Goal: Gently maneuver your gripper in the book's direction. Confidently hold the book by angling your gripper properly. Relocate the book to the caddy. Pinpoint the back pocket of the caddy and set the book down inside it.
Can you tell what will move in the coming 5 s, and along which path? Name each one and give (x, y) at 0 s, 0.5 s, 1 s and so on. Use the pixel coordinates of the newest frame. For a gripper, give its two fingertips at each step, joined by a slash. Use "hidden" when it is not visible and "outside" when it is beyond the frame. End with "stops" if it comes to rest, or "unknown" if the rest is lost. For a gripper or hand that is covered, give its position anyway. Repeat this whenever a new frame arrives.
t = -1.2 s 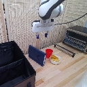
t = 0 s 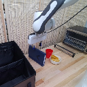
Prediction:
dark blue book: (37, 55) (37, 55) (37, 55) (37, 56) (35, 55) (34, 49) (35, 40) (36, 35) (34, 31) (30, 27) (27, 23)
gripper: (40, 46)/(35, 48) (39, 50)/(34, 52) (40, 52)/(34, 54) (39, 53)/(35, 54) (35, 53)/(34, 54) (34, 46)/(32, 46) (36, 37)/(34, 37) (38, 32)/(36, 31) (37, 28)/(35, 27) (32, 24)/(29, 23) (30, 20)/(28, 19)

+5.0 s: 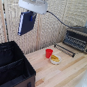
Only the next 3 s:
dark blue book: (27, 23) (26, 24) (20, 25) (13, 25) (9, 31) (5, 37) (3, 40)
gripper: (30, 20)/(28, 19) (30, 22)/(28, 21) (24, 21)/(22, 20) (16, 21)/(13, 21) (8, 27)/(5, 26) (3, 33)/(1, 33) (4, 38)/(2, 37)

